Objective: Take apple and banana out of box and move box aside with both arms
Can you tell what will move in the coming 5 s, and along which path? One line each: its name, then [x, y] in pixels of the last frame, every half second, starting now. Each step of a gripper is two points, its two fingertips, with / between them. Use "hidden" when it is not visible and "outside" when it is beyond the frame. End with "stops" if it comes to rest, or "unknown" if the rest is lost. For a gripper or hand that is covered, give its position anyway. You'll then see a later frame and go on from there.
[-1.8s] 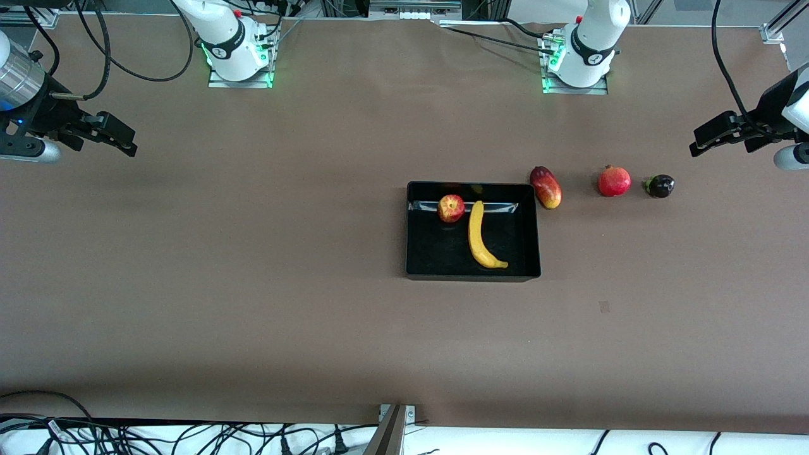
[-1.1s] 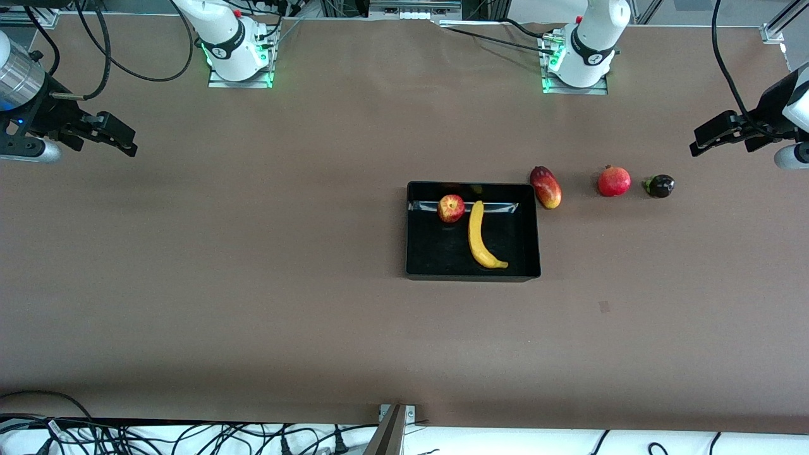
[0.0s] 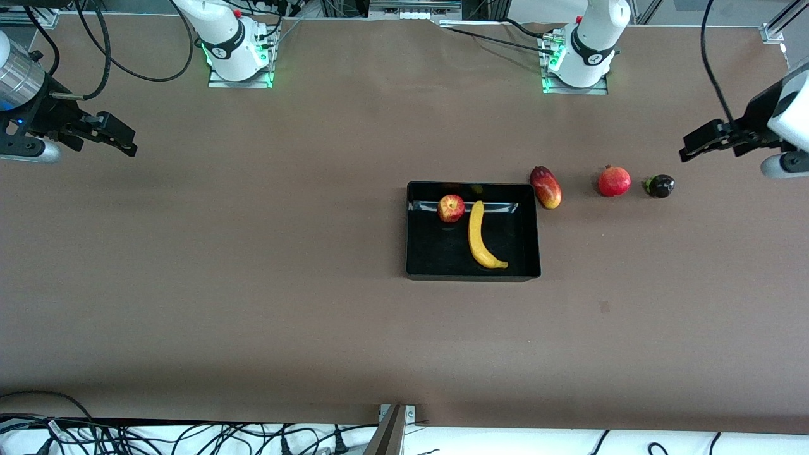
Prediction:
red-yellow apple: [451, 209] [451, 209] [451, 209] hidden hidden hidden [503, 203] [569, 224] [614, 257] [609, 273] [605, 276]
robot's left gripper: [683, 158]/[731, 153] [559, 219]/[596, 201] [481, 233]/[512, 214] [444, 222]/[474, 207] [436, 220]/[465, 207] [438, 216]/[458, 207] [464, 215]/[487, 206] [555, 230]/[581, 225] [608, 265]/[633, 264] [593, 281]/[616, 281] [591, 277]/[625, 278]

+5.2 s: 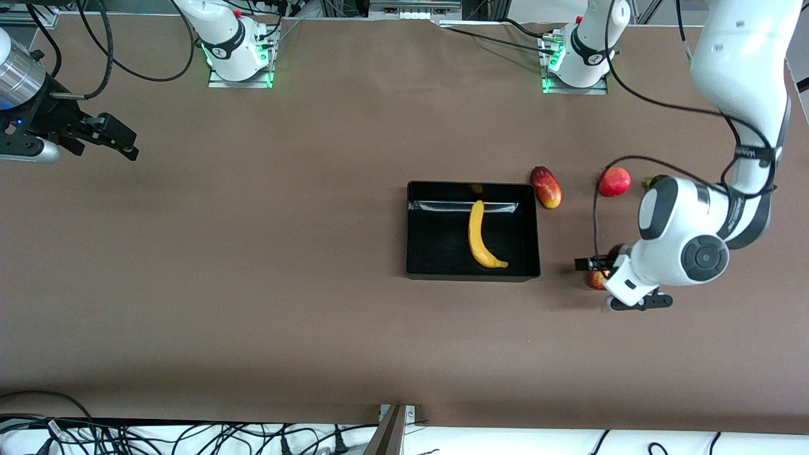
yellow banana: [482, 239] [482, 239] [482, 239] [484, 237] [503, 224] [579, 228] [658, 265] [659, 284] [651, 289] stops
robot's left gripper: [582, 265]/[618, 263] [495, 226]/[532, 222] [466, 233]/[499, 228] [469, 233]/[490, 229] [486, 221]/[499, 219] [561, 221]/[576, 220] [658, 256]/[672, 259] [640, 279]/[653, 282] [639, 275]/[663, 279] [692, 223]/[739, 228] [685, 168]/[739, 176]
robot's right gripper: [83, 151]/[133, 156] [83, 151]/[133, 156] [83, 151]/[133, 156] [83, 151]/[133, 156] [83, 151]/[133, 156] [83, 151]/[133, 156] [83, 151]/[133, 156] [86, 151]/[135, 156] [91, 153]/[141, 156] [103, 158]/[152, 160] [199, 169]/[243, 165]

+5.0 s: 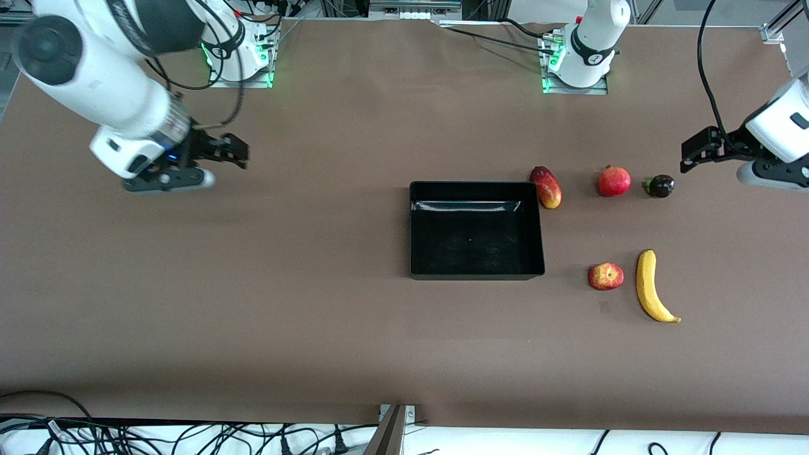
black rectangular box: [477, 230] [477, 230] [477, 230] [476, 231] [472, 233] [419, 245] [311, 253] [242, 243] [238, 238] [242, 230] [244, 230]
robot's left gripper: [685, 170]/[739, 177] [686, 145]/[741, 152] [682, 142]/[737, 148] [679, 140]/[734, 144] stops
robot's right gripper: [195, 168]/[240, 164] [330, 198]/[368, 196] [390, 206]/[425, 203] [400, 215]/[418, 213] [407, 219]/[409, 219] [358, 231]/[359, 231] [235, 240]/[236, 240] [182, 225]/[183, 225] [185, 221]/[187, 221] [185, 220]/[187, 220] [175, 226]/[192, 225]

